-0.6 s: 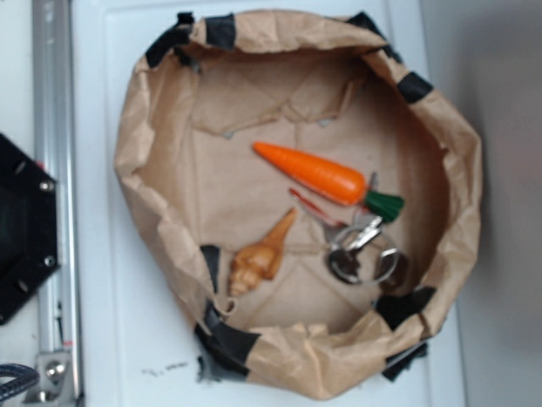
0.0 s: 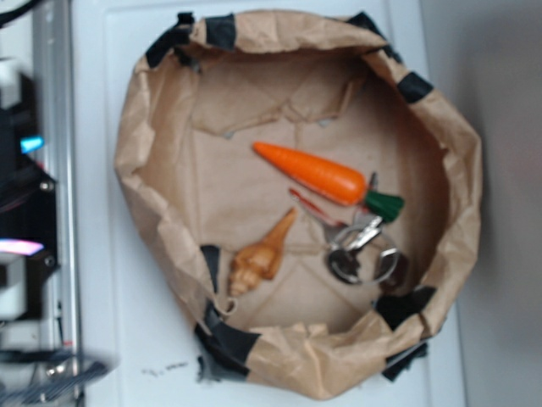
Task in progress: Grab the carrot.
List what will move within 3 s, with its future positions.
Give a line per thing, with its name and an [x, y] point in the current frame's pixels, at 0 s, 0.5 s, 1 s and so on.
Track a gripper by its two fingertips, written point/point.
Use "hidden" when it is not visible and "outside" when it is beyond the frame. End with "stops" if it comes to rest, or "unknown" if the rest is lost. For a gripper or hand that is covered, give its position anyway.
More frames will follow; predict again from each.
brown spiral seashell: [260, 256] [260, 256] [260, 256] [257, 260] [253, 265] stops
black robot gripper: [39, 142]/[39, 248] [144, 140]/[137, 241] [250, 137]/[236, 233] [275, 150]/[259, 246] [246, 174]/[233, 271] [287, 151]/[272, 242] [332, 136]/[315, 214]

